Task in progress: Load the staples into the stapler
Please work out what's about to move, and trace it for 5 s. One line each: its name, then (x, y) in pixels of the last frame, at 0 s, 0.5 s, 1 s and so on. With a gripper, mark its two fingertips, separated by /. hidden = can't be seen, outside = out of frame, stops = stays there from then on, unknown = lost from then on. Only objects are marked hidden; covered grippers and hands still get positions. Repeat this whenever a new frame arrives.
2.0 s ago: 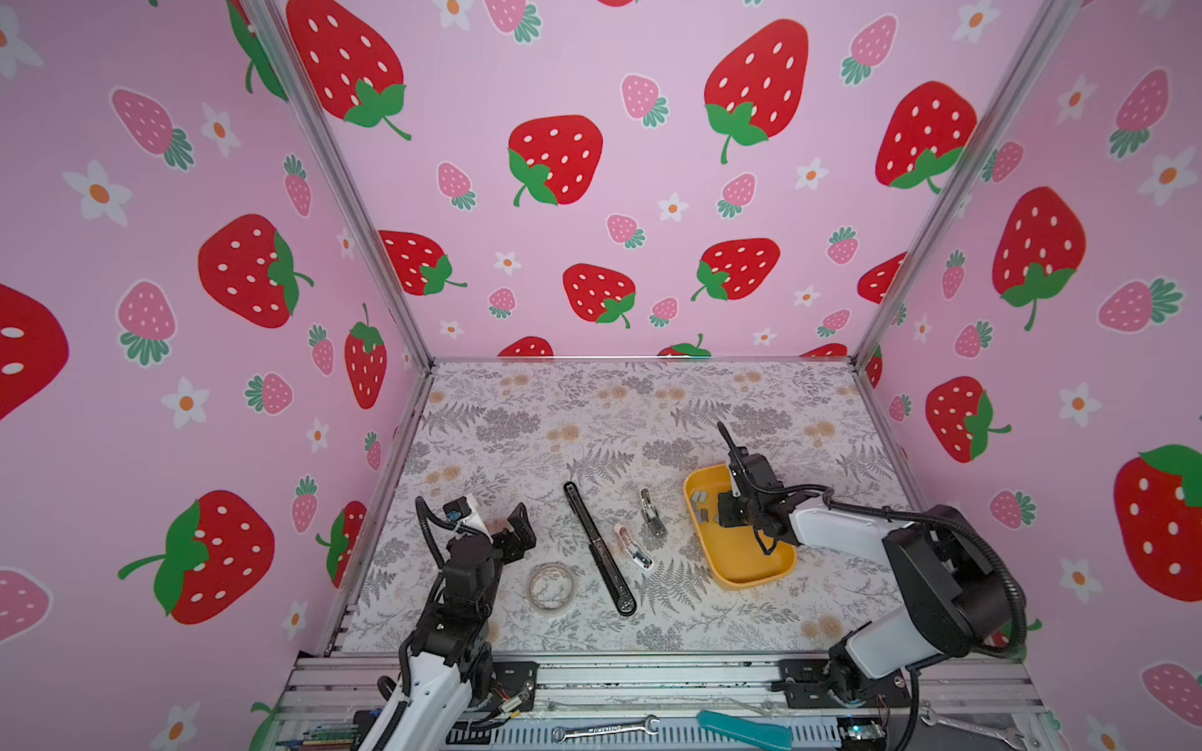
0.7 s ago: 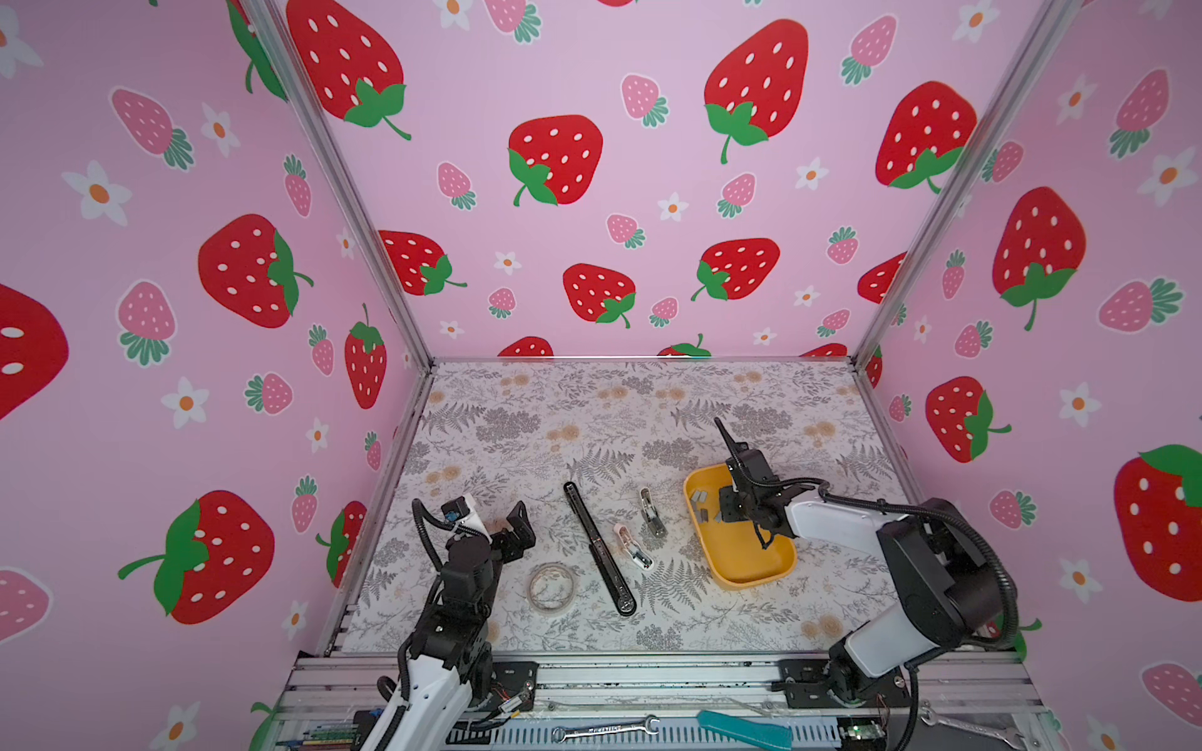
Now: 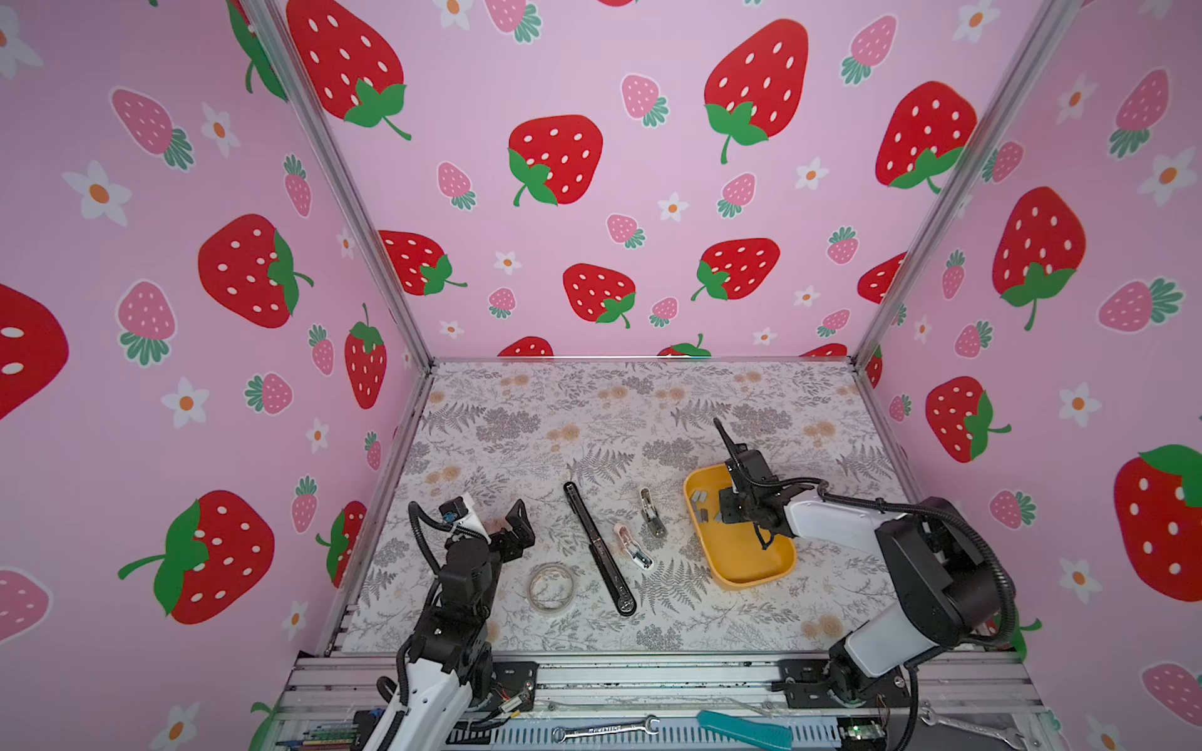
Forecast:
left gripper: (471, 496)/(520, 499) (468, 496)/(518, 498) (468, 496)/(518, 498) (480, 495)/(528, 502) (498, 492)/(543, 507) stops
right gripper: (723, 499)/(725, 496) (723, 499)/(725, 496) (725, 501)/(726, 497) (707, 509)/(710, 505) (663, 528)/(667, 524) (618, 556)/(622, 552) (610, 561)/(614, 558) stops

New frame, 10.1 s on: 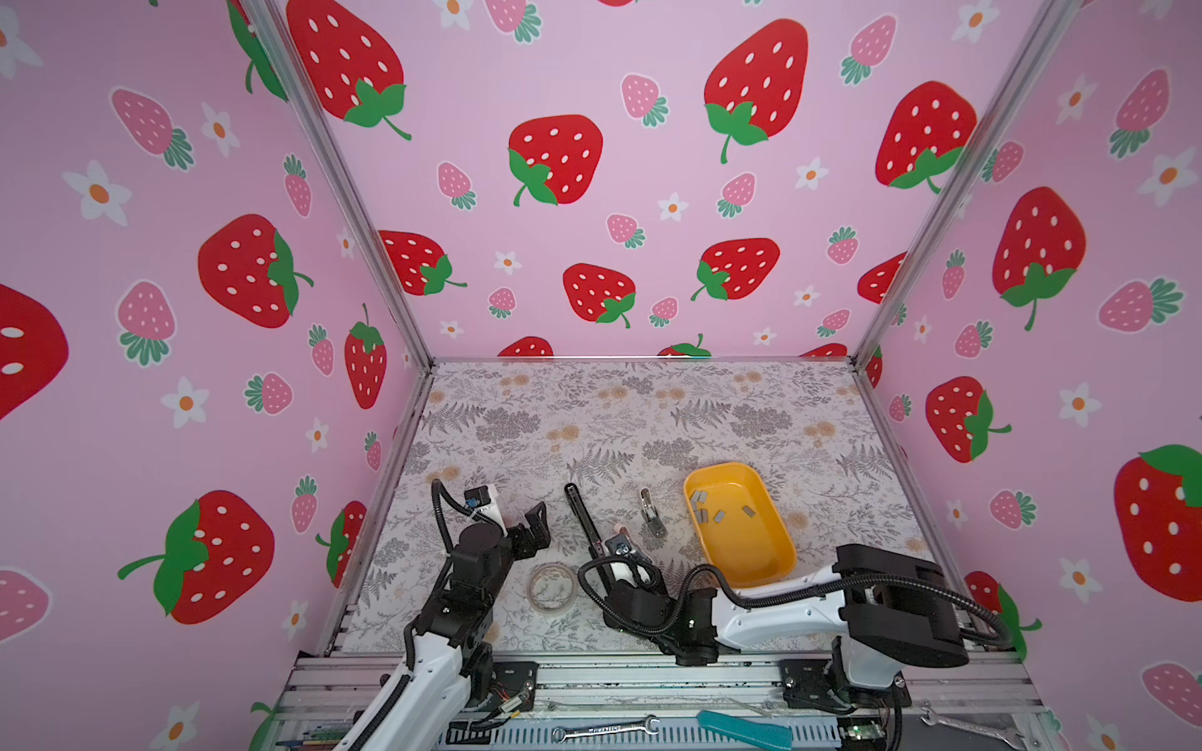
right gripper: (608, 571)/(612, 569) (608, 571)/(612, 569) (608, 572)/(612, 570) (609, 574)/(613, 571) (610, 575)/(614, 572) (610, 578)/(614, 574) (609, 586)/(614, 583) (608, 582)/(614, 578) (616, 555)/(622, 549) (657, 523)/(662, 512) (704, 499)/(708, 486)

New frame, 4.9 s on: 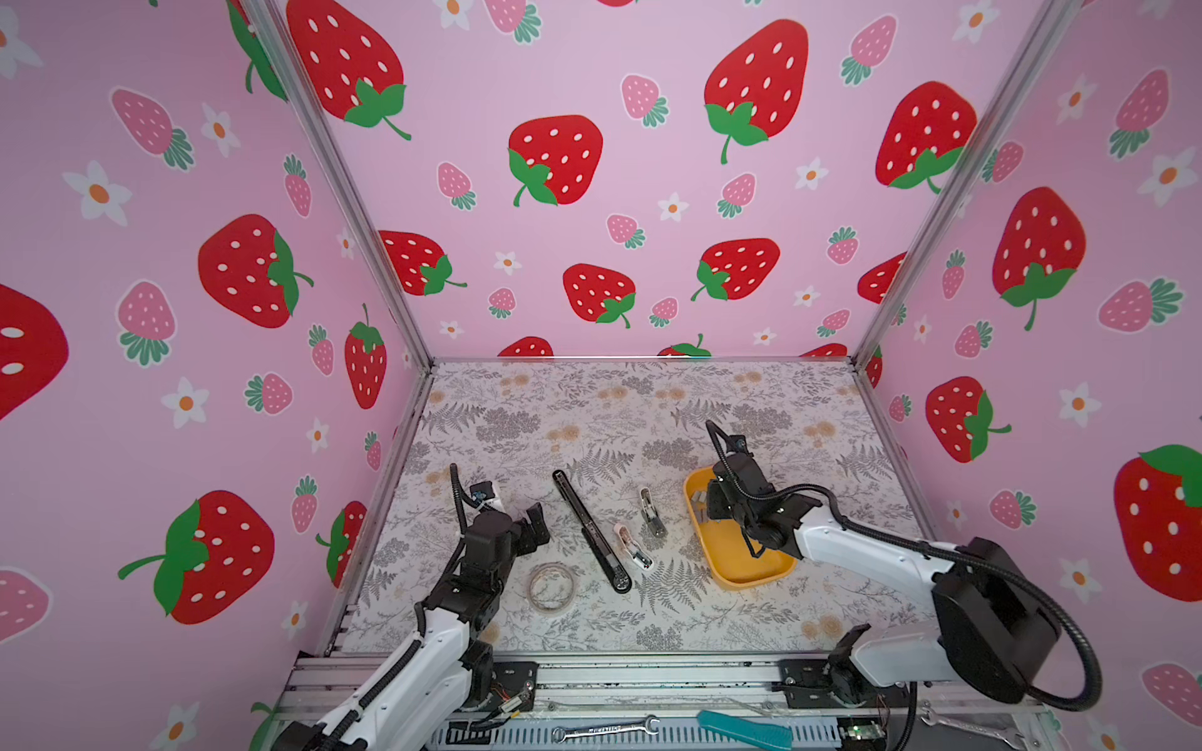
right gripper: (708, 498)/(712, 484) (697, 501)/(701, 488) (694, 500)/(697, 486) (702, 503)/(706, 490) (709, 503)/(713, 490) (711, 513)/(714, 500) (714, 518)/(716, 508) (716, 517)/(717, 512) (713, 515)/(715, 511) (707, 495)/(710, 492) (664, 515)/(668, 511)

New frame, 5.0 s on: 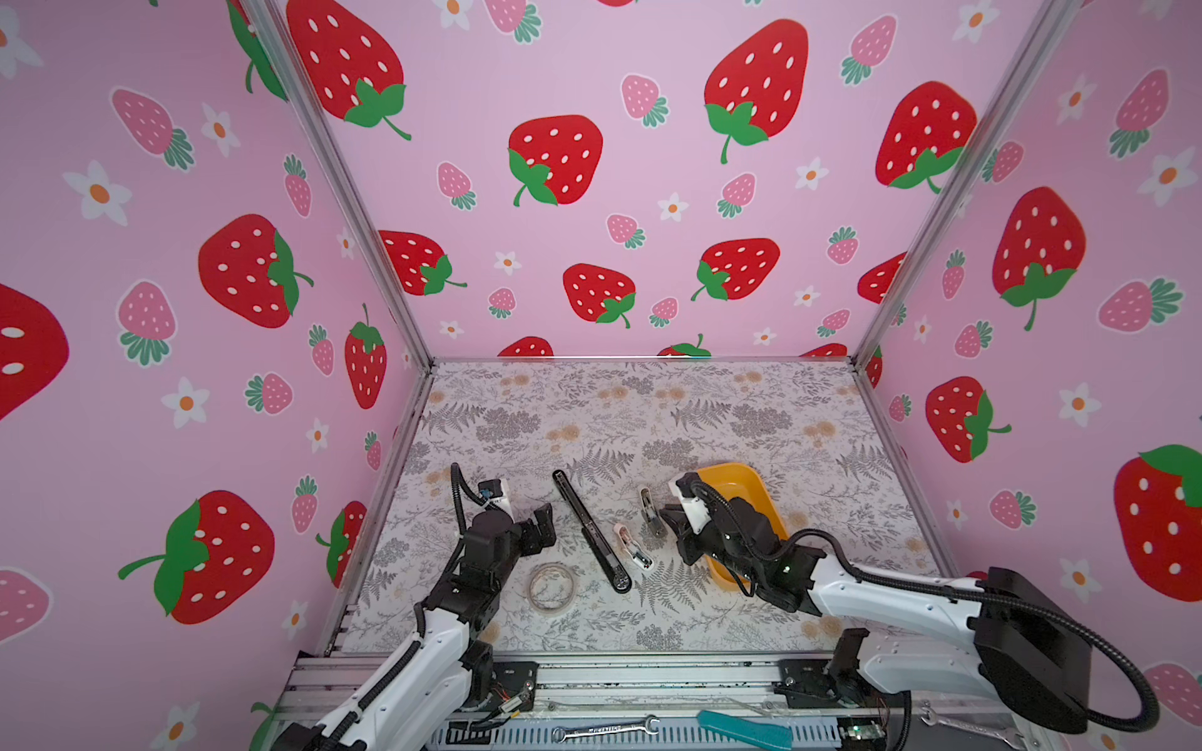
silver staple strip: (661, 514) (637, 539) (635, 542) (631, 548) hidden hidden hidden hidden hidden hidden hidden
right gripper: (661, 516)/(665, 513) (637, 541)/(640, 537) stops

